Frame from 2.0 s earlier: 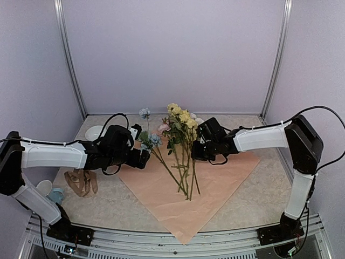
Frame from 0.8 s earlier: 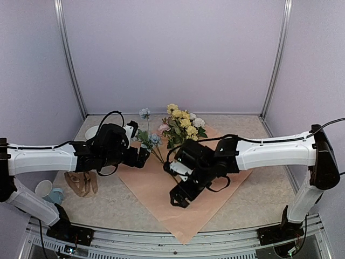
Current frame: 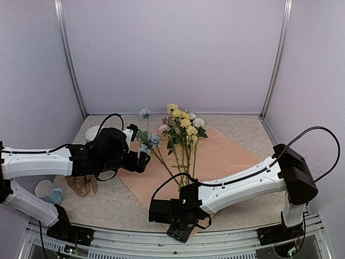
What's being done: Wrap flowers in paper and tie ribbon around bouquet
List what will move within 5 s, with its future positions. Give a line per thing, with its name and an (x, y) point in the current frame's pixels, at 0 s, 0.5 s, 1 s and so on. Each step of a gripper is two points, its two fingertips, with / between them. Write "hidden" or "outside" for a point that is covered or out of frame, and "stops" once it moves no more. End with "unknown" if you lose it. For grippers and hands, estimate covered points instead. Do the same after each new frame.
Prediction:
peach wrapping paper: (183, 170) (183, 169) (183, 169) (183, 169) (183, 168) (182, 166) stops
robot's left gripper: (129, 152)/(150, 158) (132, 155)/(152, 162) (155, 191)/(160, 216) (175, 204)/(174, 220) (178, 204)/(177, 212) (176, 207)/(176, 207) (167, 189)/(167, 189) (166, 185)/(166, 185) (168, 183)/(168, 184) (168, 182)/(168, 183) (159, 169)/(163, 176)
robot's right gripper: (177, 235)/(187, 219) (187, 216)/(188, 214) (187, 214)/(188, 214) (186, 216)/(186, 215) (185, 214)/(185, 214) (183, 207)/(189, 201) (189, 193)/(194, 187) (189, 193)/(195, 185) (190, 200)/(195, 189) (188, 191)/(188, 190) (189, 206)/(189, 206)

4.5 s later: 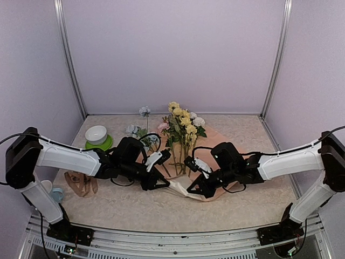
robot's left gripper: (167, 182)/(169, 185) (160, 168)/(164, 173) (155, 190)/(159, 194) (153, 192)/(156, 195) (149, 176)/(157, 183) (159, 190)/(164, 198) (155, 196)/(160, 203) (155, 196)/(160, 203) (155, 197)/(160, 203) (151, 202)/(156, 206) (146, 203)/(152, 206)
robot's right gripper: (188, 191)/(188, 191) (188, 208)/(188, 208) (190, 222)/(190, 222) (186, 191)/(186, 191) (189, 183)/(189, 183) (190, 183)/(190, 183) (198, 180)/(203, 177) (188, 188)/(190, 187) (207, 204)/(207, 204) (225, 195)/(225, 195) (192, 194)/(192, 194)

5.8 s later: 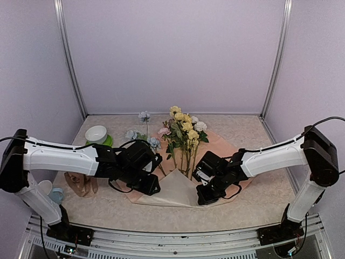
robot's left gripper: (154, 189)/(159, 190) (160, 199)/(165, 202) (160, 199)/(165, 202) (160, 199)/(164, 201) (174, 183)/(180, 188) (180, 189)/(185, 193) (180, 191)/(185, 195) stops
robot's right gripper: (199, 203)/(199, 203) (202, 193)/(205, 193) (220, 193)/(231, 196) (210, 196)/(217, 196) (210, 203)/(216, 202) (210, 203)/(218, 203) (224, 204)/(237, 209) (217, 203)/(228, 209) (224, 203)/(225, 204) (221, 183)/(221, 184) (208, 182)/(208, 182)

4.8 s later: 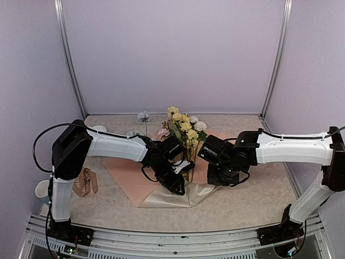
peach wrapping paper: (180, 162) (180, 161) (180, 163) (181, 165) (183, 166) (183, 166) (183, 166) (183, 166) (182, 166) (175, 162) (164, 161)
robot's left gripper: (179, 192)/(183, 194) (179, 192)/(183, 194) (178, 191)/(183, 194) (181, 185)/(187, 188) (196, 191)/(201, 195) (193, 195)/(198, 199) (193, 195)/(198, 199) (193, 195)/(198, 199) (193, 196)/(198, 199) (193, 195)/(197, 198) (190, 193)/(194, 194)
robot's right gripper: (216, 181)/(216, 181) (216, 188)/(226, 189) (195, 182)/(202, 180) (201, 197)/(203, 196) (211, 203)/(212, 203) (222, 194)/(226, 194) (227, 196)/(240, 204) (215, 196)/(226, 201) (225, 195)/(225, 195) (210, 180)/(210, 180) (191, 176)/(191, 176)

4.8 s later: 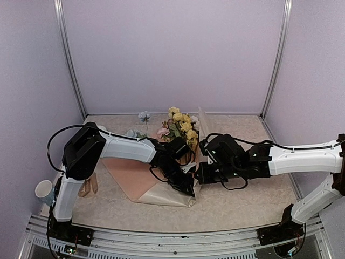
peach wrapping paper: (163, 161) (166, 162) (165, 163) (165, 163) (165, 162) (163, 158) (162, 154) (162, 153) (161, 155) stops
white flower stem: (197, 142) hidden (197, 142) (197, 142) (197, 142) hidden hidden (189, 137) stops
robot's left gripper: (191, 195)/(195, 196) (185, 177)/(190, 177) (158, 184)/(166, 186) (153, 192)/(160, 194) (153, 194)/(158, 195) (159, 194)/(159, 194) (160, 192)/(160, 192) (156, 188)/(161, 189) (148, 163)/(157, 162) (147, 154)/(154, 150) (153, 158)/(156, 156)
robot's right gripper: (195, 176)/(195, 176) (189, 182)/(189, 182) (187, 184)/(188, 184) (187, 183)/(187, 183) (187, 183)/(187, 183) (181, 181)/(181, 181) (160, 169)/(160, 169) (155, 175)/(155, 175) (158, 182)/(158, 182) stops

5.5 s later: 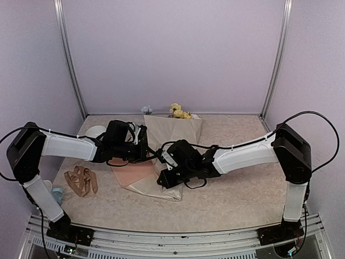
peach wrapping paper: (160, 156) (159, 158) (159, 160) (159, 160) (163, 156) (167, 158) stops
blue flower stem: (149, 141) (149, 141) (148, 141) (148, 141) (151, 140) (156, 143) stops
robot's left gripper: (156, 155)/(156, 155) (151, 165)/(151, 165) (148, 169)/(148, 169) (148, 169)/(148, 169) (157, 167)/(157, 167) (167, 170)/(167, 170) stops
robot's right gripper: (158, 183)/(160, 182) (174, 168)/(185, 167) (177, 182)/(186, 186) (176, 185)/(177, 186) (189, 178)/(189, 178) (202, 179)/(205, 180) (190, 164)/(191, 164) (180, 196)/(180, 196) (183, 187)/(183, 187) (198, 196)/(198, 196) (182, 177)/(182, 177)

